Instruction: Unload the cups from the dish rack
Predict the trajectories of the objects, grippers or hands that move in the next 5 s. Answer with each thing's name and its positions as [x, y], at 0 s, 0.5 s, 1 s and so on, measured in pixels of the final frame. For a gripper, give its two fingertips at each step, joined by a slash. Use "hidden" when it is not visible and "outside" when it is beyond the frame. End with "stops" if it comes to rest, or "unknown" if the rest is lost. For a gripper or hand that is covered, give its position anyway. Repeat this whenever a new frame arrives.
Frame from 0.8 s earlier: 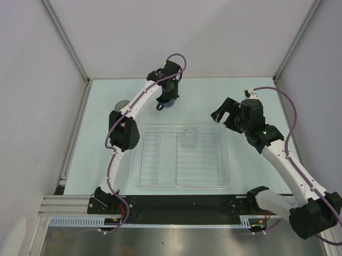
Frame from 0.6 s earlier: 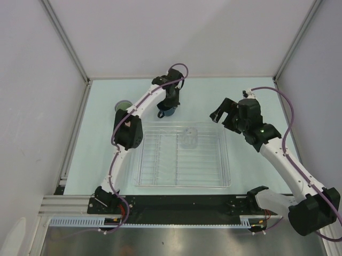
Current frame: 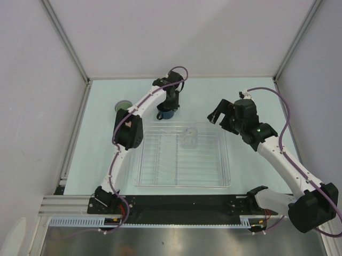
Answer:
clear plastic cup: [189, 138] [189, 138] [189, 138] [189, 138] [189, 138] hidden [203, 114] [202, 118] [201, 118] [195, 119] [192, 121]
robot's left gripper: [172, 111]/[174, 111] [169, 105]/[179, 104] [170, 87]/[184, 86] [159, 106]/[174, 107] [155, 113]/[170, 113] [156, 114]/[170, 115] [159, 114]/[172, 115] [173, 117]/[182, 118] [186, 121]/[191, 124] [188, 122]/[191, 125] [196, 130]/[196, 130]
robot's right gripper: [209, 117]/[225, 124] [209, 118]/[225, 125] [200, 128]/[218, 130] [189, 134]/[207, 132] [182, 136]/[200, 133] [184, 137]/[197, 135] [194, 118]/[208, 118] [204, 119]/[209, 122] [204, 116]/[201, 118] [201, 119]/[198, 120] [194, 122]/[192, 124]

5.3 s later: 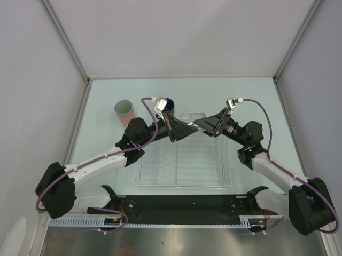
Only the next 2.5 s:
clear plastic cup: [193, 121] [201, 107] [193, 107] [183, 111] stops
robot's left gripper: [197, 128]/[197, 129] [203, 114]/[204, 114] [199, 104]/[200, 104] [187, 114]/[188, 115] [187, 116]/[188, 117] [184, 113]/[195, 116]
robot's right gripper: [194, 121]/[194, 124] [211, 105]/[223, 111] [222, 115]/[238, 123] [221, 117]/[237, 125] [219, 119]/[235, 127] [219, 120]/[235, 128]

